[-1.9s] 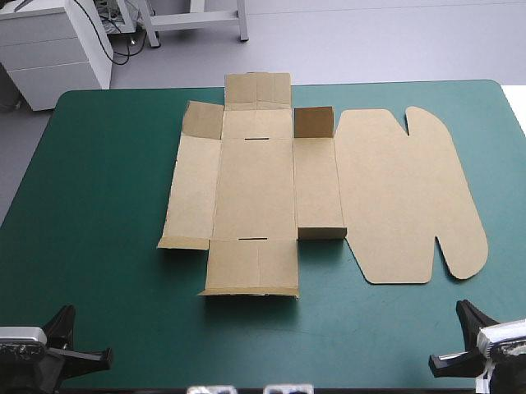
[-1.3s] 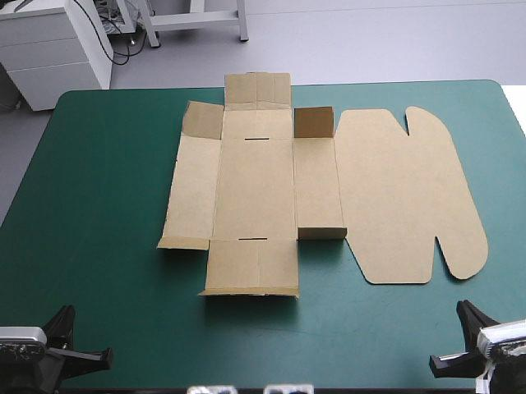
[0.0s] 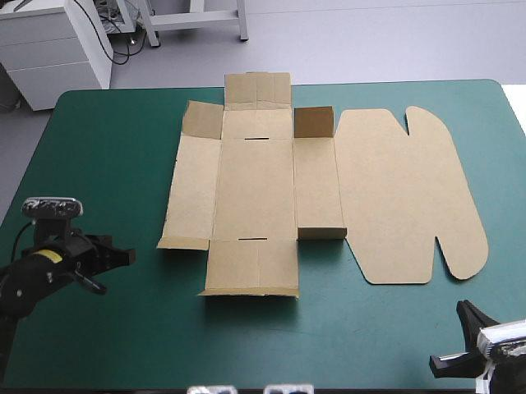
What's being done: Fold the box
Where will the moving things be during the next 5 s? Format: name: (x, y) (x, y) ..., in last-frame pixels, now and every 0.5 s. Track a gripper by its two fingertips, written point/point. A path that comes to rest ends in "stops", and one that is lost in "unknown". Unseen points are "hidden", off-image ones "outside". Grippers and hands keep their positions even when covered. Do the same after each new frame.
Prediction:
brown cardboard box: (318, 189) (318, 189) (318, 189) (318, 189) (318, 189) (318, 189) (319, 189) (320, 188) (317, 190) (301, 199) (276, 221)
left gripper: (89, 236)/(95, 238) (135, 213)/(137, 220) (154, 210)/(150, 219) (172, 208)/(162, 220) (190, 205)/(174, 220) (195, 193)/(178, 210) (203, 190)/(182, 207) (200, 190)/(187, 201) (189, 193)/(186, 196) (182, 183)/(179, 185) (189, 160)/(186, 159)

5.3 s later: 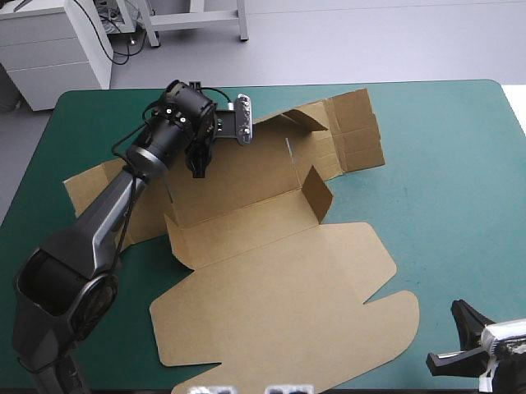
brown cardboard box: (260, 238) (285, 247) (290, 249) (287, 251) (284, 253) (281, 256) (282, 256) (282, 256) (283, 256) (279, 258) (278, 259)
left gripper: (198, 153)/(196, 149) (240, 157)/(239, 153) (253, 153)/(252, 149) (251, 156)/(250, 152) (246, 163)/(246, 159) (242, 170)/(242, 166) stops
right gripper: (454, 302)/(460, 300) (454, 302)/(460, 300) (454, 302)/(460, 300) (451, 299)/(457, 297) (446, 294)/(452, 292) (441, 287)/(446, 285) (419, 235)/(423, 233) (397, 183)/(401, 181) (376, 135)/(379, 132) (377, 159)/(380, 155) (379, 163)/(381, 160)

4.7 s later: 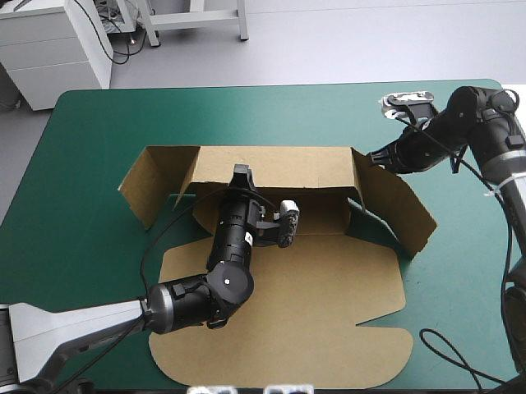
brown cardboard box: (278, 259) (278, 259) (270, 256) (263, 254) (261, 254) (261, 254) (261, 254) (262, 254) (262, 255) (264, 256) (264, 259)
right gripper: (378, 163)/(381, 160) (379, 163)/(381, 160) (377, 171)/(379, 168) (370, 181)/(371, 177) (352, 194)/(353, 189) (341, 204)/(340, 200) (333, 211)/(333, 206) (324, 213)/(324, 209) (316, 211)/(321, 207) (329, 199)/(347, 194) (333, 193)/(356, 188)

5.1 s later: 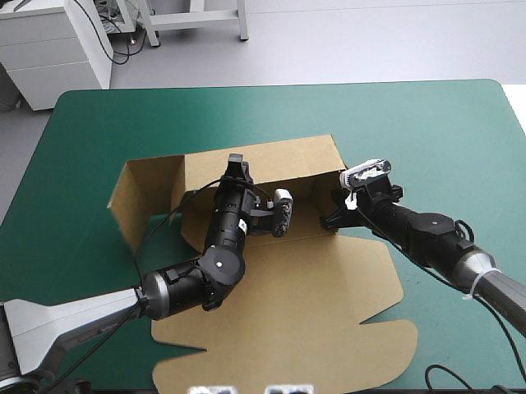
brown cardboard box: (264, 260) (274, 264) (290, 234) (291, 232) (291, 231) (290, 228) (286, 212) (275, 251) (283, 263) (289, 273) (294, 269)
left gripper: (240, 167)/(240, 162) (243, 183)/(244, 156) (256, 206)/(259, 174) (166, 185)/(169, 162) (70, 173)/(73, 164) (42, 181)/(45, 178) (59, 180)/(62, 176) (63, 179)/(65, 176) (65, 180)/(66, 176) (75, 174)/(77, 171) (79, 172)/(81, 169)
right gripper: (332, 193)/(355, 187) (332, 191)/(344, 187) (339, 165)/(345, 163) (340, 165)/(346, 163) (341, 165)/(347, 163) (343, 164)/(349, 162) (353, 151)/(360, 150) (327, 171)/(333, 168) (333, 176)/(339, 173) (353, 195)/(359, 193) (346, 187)/(354, 185)

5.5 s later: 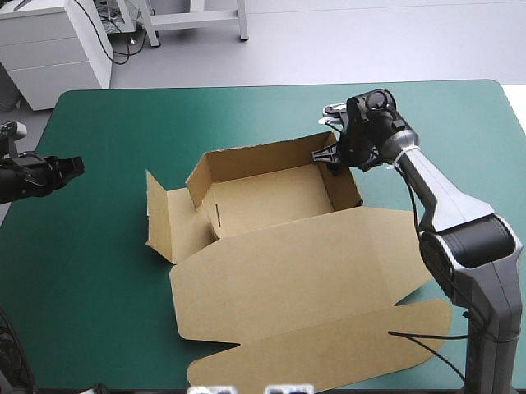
brown cardboard box: (299, 262) (299, 262) (299, 262) (299, 262) (308, 259) (320, 224) (290, 209) (275, 202) (275, 204) (282, 210) (290, 217)
left gripper: (81, 172)/(83, 169) (83, 174)/(84, 170) (83, 174)/(84, 170) (82, 173)/(84, 170) (83, 177)/(85, 173) (80, 175)/(82, 172) (97, 179)/(98, 175) (122, 173)/(123, 169) (147, 164)/(147, 160) (167, 159)/(167, 155) (186, 154)/(186, 150)
right gripper: (333, 172)/(342, 169) (334, 172)/(351, 167) (337, 180)/(355, 175) (340, 194)/(357, 189) (349, 187)/(357, 184) (384, 152)/(392, 150) (377, 139)/(385, 137) (367, 134)/(374, 132) (356, 135)/(363, 133) (346, 138)/(353, 136) (337, 141)/(343, 138)

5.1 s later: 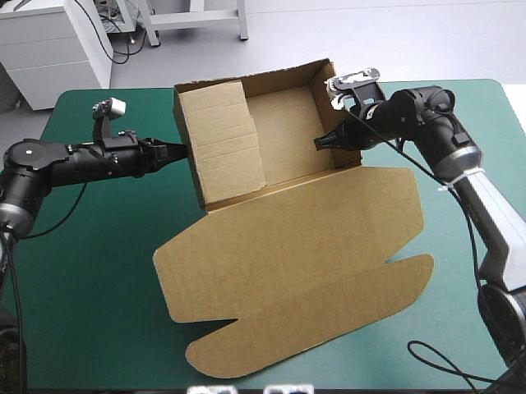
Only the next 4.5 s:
brown cardboard box: (291, 218) (293, 222) (293, 228) (290, 229) (289, 230) (283, 225) (278, 222) (280, 220) (282, 223) (279, 240)
left gripper: (189, 154)/(189, 149) (197, 149)/(197, 144) (198, 155)/(198, 151) (199, 159)/(197, 155) (205, 170)/(200, 168) (208, 175)/(182, 177) (205, 174)/(170, 180) (183, 169)/(174, 172) (189, 167)/(181, 170) (199, 170)/(192, 172)
right gripper: (335, 141)/(342, 139) (335, 143)/(342, 140) (334, 146)/(341, 143) (331, 146)/(337, 144) (323, 147)/(330, 144) (320, 144)/(327, 141) (319, 143)/(326, 140) (321, 141)/(327, 139) (323, 145)/(330, 143) (327, 163)/(334, 161)

